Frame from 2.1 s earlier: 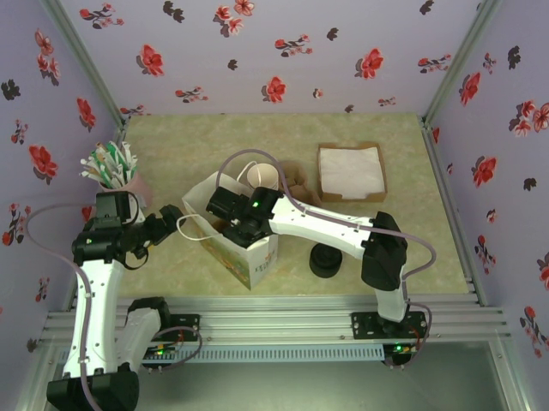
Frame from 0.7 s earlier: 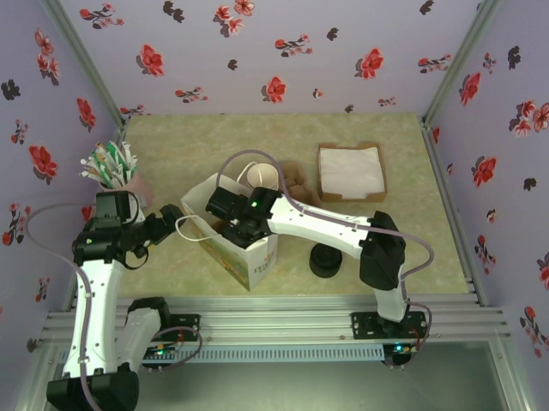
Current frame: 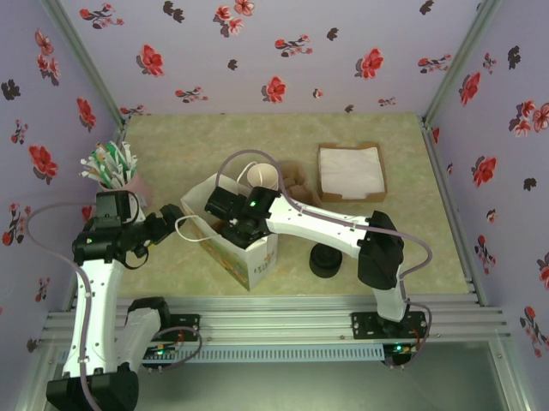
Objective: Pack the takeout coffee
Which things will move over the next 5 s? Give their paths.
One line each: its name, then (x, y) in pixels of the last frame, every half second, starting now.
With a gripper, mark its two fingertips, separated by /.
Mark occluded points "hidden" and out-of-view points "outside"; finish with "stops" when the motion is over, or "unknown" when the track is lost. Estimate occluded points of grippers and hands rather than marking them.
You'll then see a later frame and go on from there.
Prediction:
green coffee cup with black lid: (247, 241) (247, 241) (248, 243) (250, 245) (254, 248) (257, 250) (261, 254) (267, 257) stops
paper bag with white handles: (230, 231) (230, 231) (231, 233) (233, 235) (236, 237) (239, 239) (244, 241) (249, 244) stops
robot's right gripper: (233, 245)/(252, 233) (233, 245)/(252, 233) (234, 248)/(254, 235) (236, 251)/(256, 238) (239, 253)/(259, 240) (241, 256)/(261, 242) (245, 259)/(266, 245) (251, 262)/(271, 246) (250, 262)/(271, 246) (251, 264)/(273, 247) (254, 264)/(277, 247)

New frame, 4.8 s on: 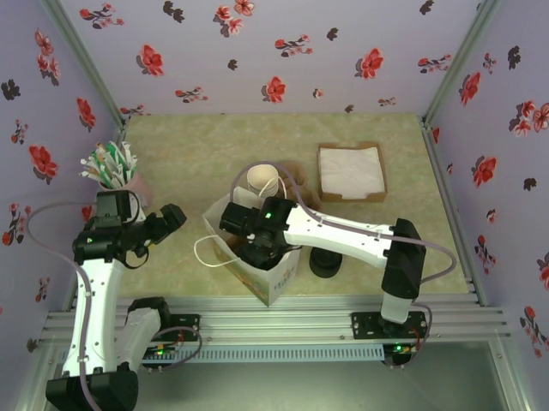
robot's left gripper: (157, 238)/(181, 218) (157, 238)/(181, 218) (157, 238)/(181, 218) (157, 238)/(181, 218) (157, 238)/(182, 218) (157, 238)/(182, 218) (154, 234)/(179, 214) (147, 228)/(173, 208) (139, 224)/(167, 203) (135, 214)/(164, 194) (138, 201)/(166, 181)
robot's right gripper: (253, 264)/(275, 247) (253, 267)/(278, 249) (254, 269)/(280, 250) (252, 266)/(279, 247) (253, 261)/(279, 243) (255, 256)/(282, 238) (256, 250)/(283, 232) (264, 232)/(294, 214) (290, 206)/(323, 192) (310, 180)/(346, 175) (328, 160)/(361, 164)

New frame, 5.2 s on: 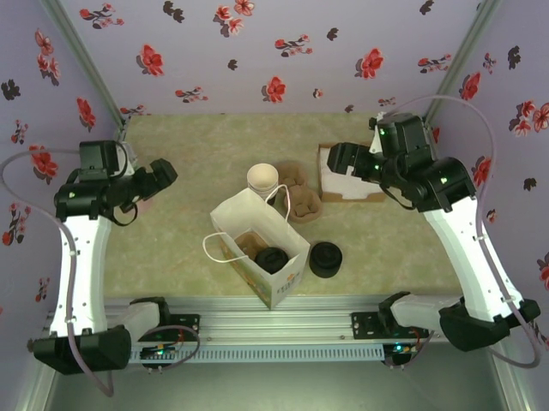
robot's left gripper: (143, 193)/(170, 174) (161, 180)/(186, 164) (170, 162)/(196, 151) (150, 141)/(178, 130) (87, 169)/(118, 154) (101, 152)/(123, 142) (113, 150)/(125, 146) (109, 154)/(116, 151) (112, 157)/(119, 154) (108, 157)/(115, 154) (112, 156)/(112, 156)
robot's right gripper: (335, 157)/(367, 164) (334, 156)/(362, 165) (328, 162)/(353, 168) (322, 154)/(345, 159) (318, 160)/(340, 164) (312, 164)/(333, 169) (309, 168)/(330, 171) (306, 169)/(327, 173) stops

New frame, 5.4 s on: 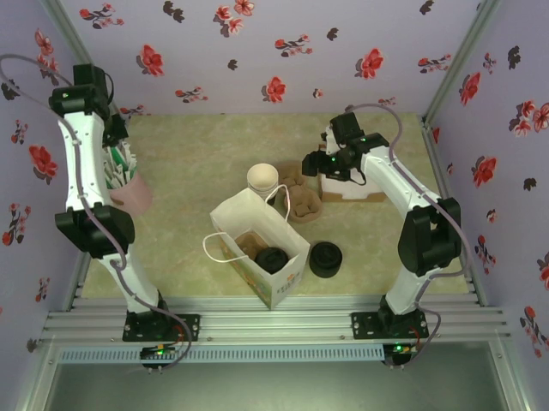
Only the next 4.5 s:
white paper-wrapped straw: (125, 159) (129, 143) (141, 133) (186, 135) (213, 159) (226, 184) (232, 207) (247, 225) (248, 227) (249, 229)
robot's left gripper: (107, 144)/(107, 144) (101, 127)/(101, 127) (117, 116)/(117, 116) (155, 119)/(155, 119) (180, 140)/(180, 140) (186, 169)/(186, 169) (194, 183)/(194, 183) (229, 202)/(231, 202) (224, 191)/(242, 194) (197, 163)/(231, 162)
robot's right gripper: (306, 172)/(326, 175) (307, 172)/(327, 175) (315, 165)/(336, 168) (321, 166)/(343, 169) (324, 171)/(347, 174) (326, 172)/(348, 176) (326, 176)/(348, 179) (325, 175)/(347, 179) (328, 169)/(351, 174) (335, 164)/(355, 167)

